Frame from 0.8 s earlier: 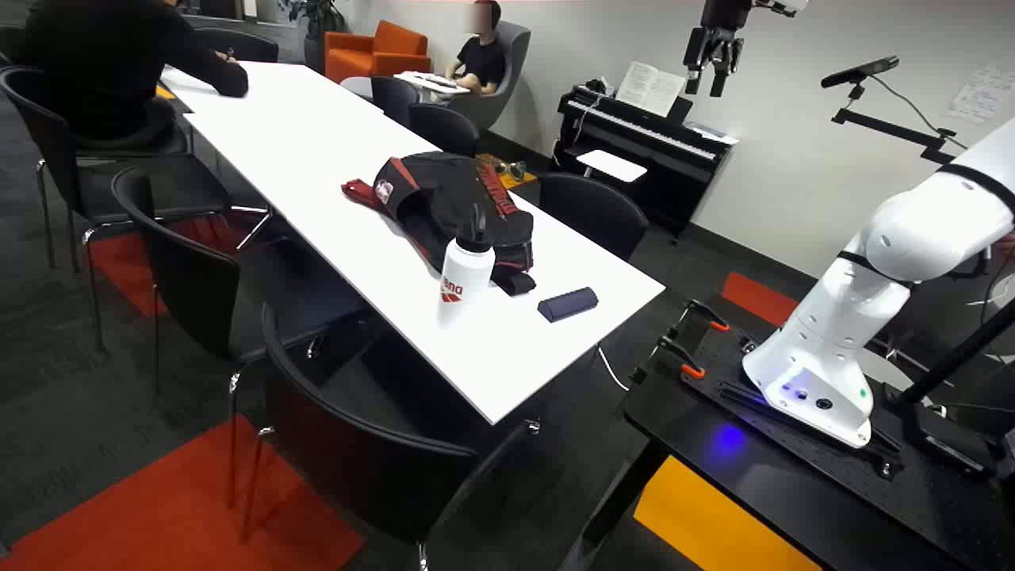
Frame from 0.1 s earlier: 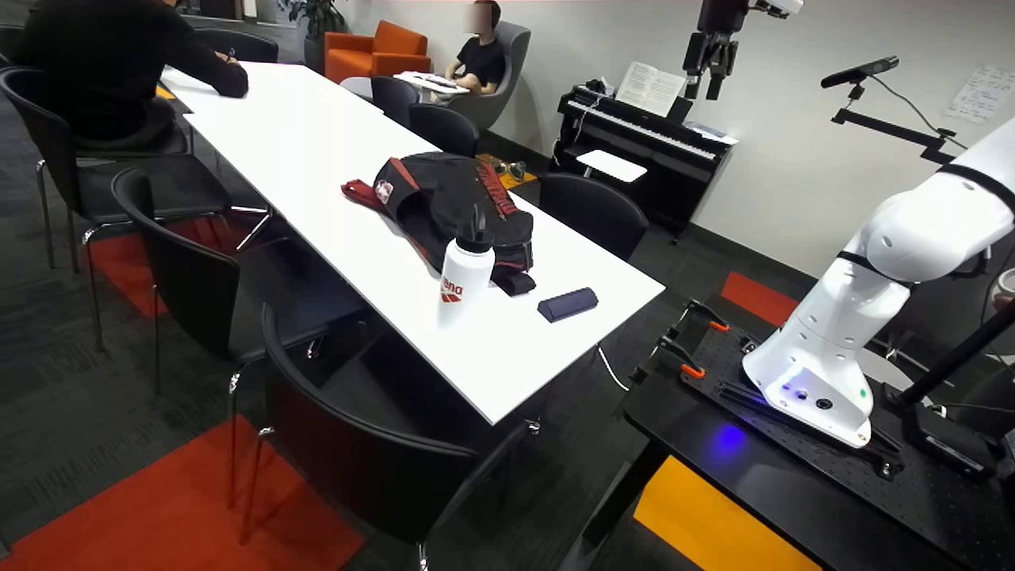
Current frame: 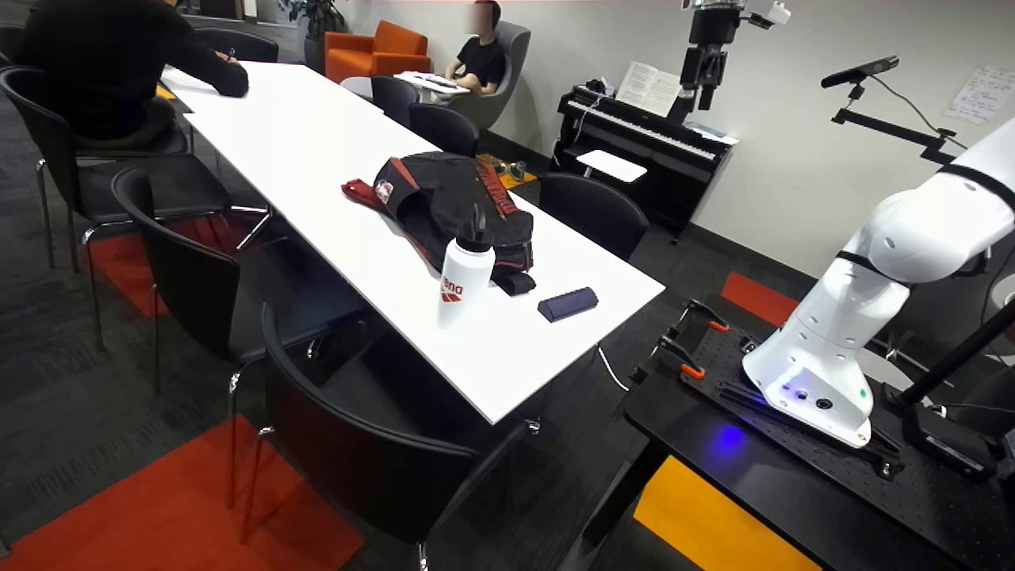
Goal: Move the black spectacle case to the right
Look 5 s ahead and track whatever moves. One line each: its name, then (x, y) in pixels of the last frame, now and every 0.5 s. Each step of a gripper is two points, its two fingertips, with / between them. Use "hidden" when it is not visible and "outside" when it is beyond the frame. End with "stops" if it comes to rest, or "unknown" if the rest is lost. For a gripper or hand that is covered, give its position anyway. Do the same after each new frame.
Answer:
black spectacle case: (568, 303) (568, 303) (568, 303) (568, 303) (568, 303) (568, 303) (568, 303) (568, 303) (568, 303) (577, 294) (584, 279)
gripper: (701, 109)/(686, 111) (671, 174)/(670, 188) (667, 179)/(667, 195) (623, 210)/(631, 235) (594, 240)/(607, 266) (590, 246)/(604, 272) (573, 269)/(591, 295) (562, 284)/(578, 310) (557, 296)/(569, 314) (568, 284)/(575, 303) (597, 258)/(595, 274)

